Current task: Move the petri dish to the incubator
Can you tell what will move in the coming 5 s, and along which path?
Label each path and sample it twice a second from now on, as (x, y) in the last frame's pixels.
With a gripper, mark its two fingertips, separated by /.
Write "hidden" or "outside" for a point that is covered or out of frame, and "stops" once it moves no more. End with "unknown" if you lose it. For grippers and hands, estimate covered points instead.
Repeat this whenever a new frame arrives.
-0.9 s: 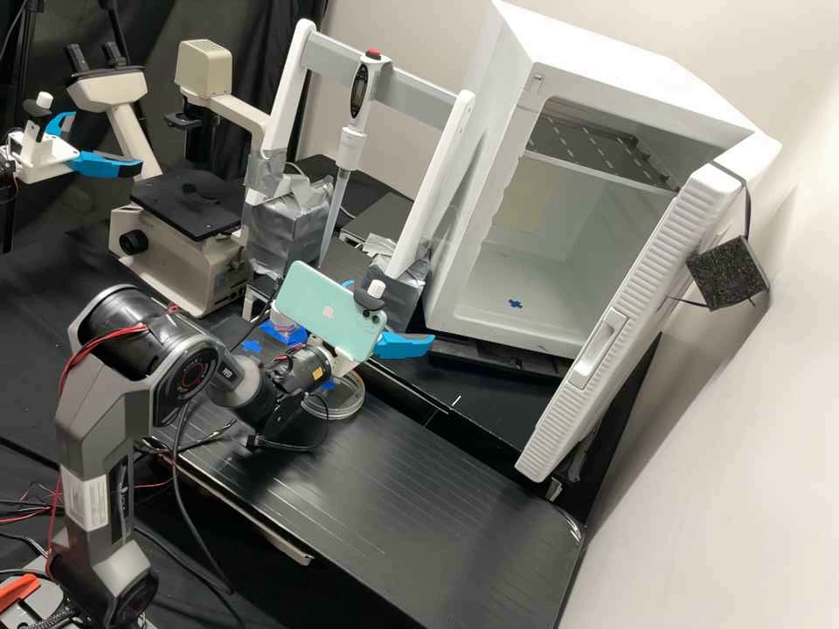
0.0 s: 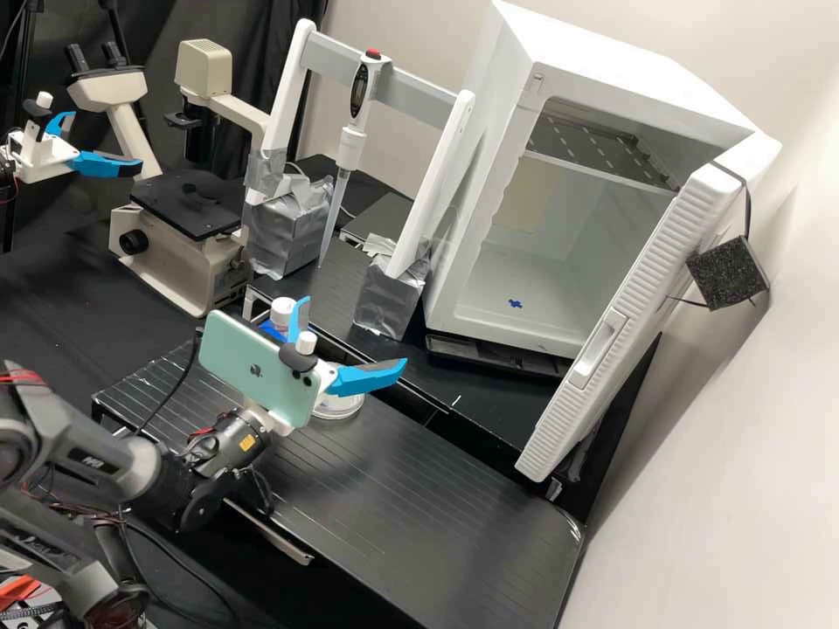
clear petri dish: (332, 392) (332, 392) (332, 392) (334, 392) (336, 392) (336, 392) (345, 392) (341, 391) (386, 374) (444, 354) (498, 333)
robot's right gripper: (401, 366)/(308, 305) (381, 381)/(282, 330) (381, 405)/(285, 353) (383, 408)/(289, 358) (391, 415)/(299, 362) (384, 406)/(312, 362) (388, 410)/(317, 365) (387, 409)/(315, 363) (407, 421)/(341, 364) (483, 400)/(423, 338) (538, 354)/(478, 298)

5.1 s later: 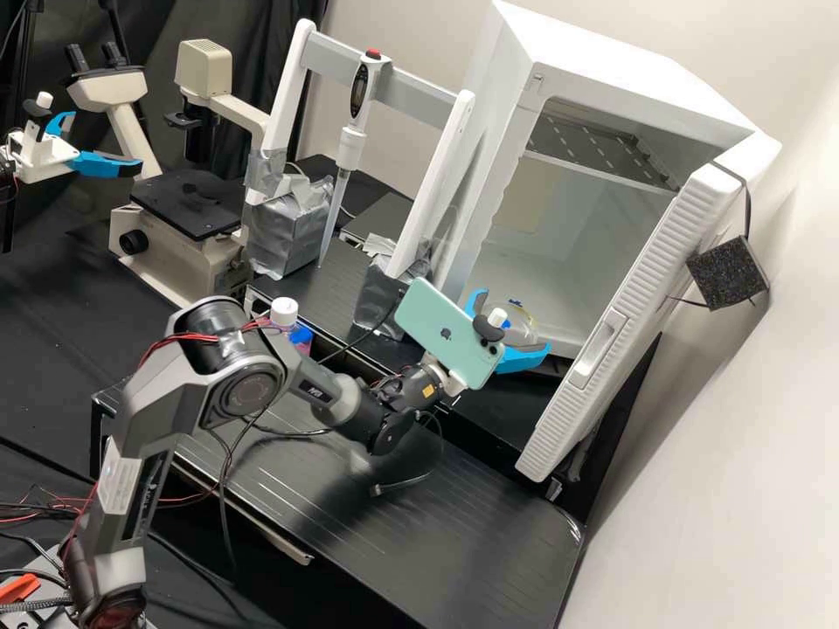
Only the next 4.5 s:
clear petri dish: (506, 328) (524, 312) hidden hidden hidden (514, 303) stops
robot's right gripper: (546, 350)/(486, 296) (571, 326)/(512, 276) (558, 316)/(497, 275) (556, 317)/(495, 277) (559, 323)/(482, 273) (552, 329)/(474, 279) (546, 363)/(469, 301) (530, 386)/(451, 316) (504, 419)/(429, 340) (413, 408)/(338, 330)

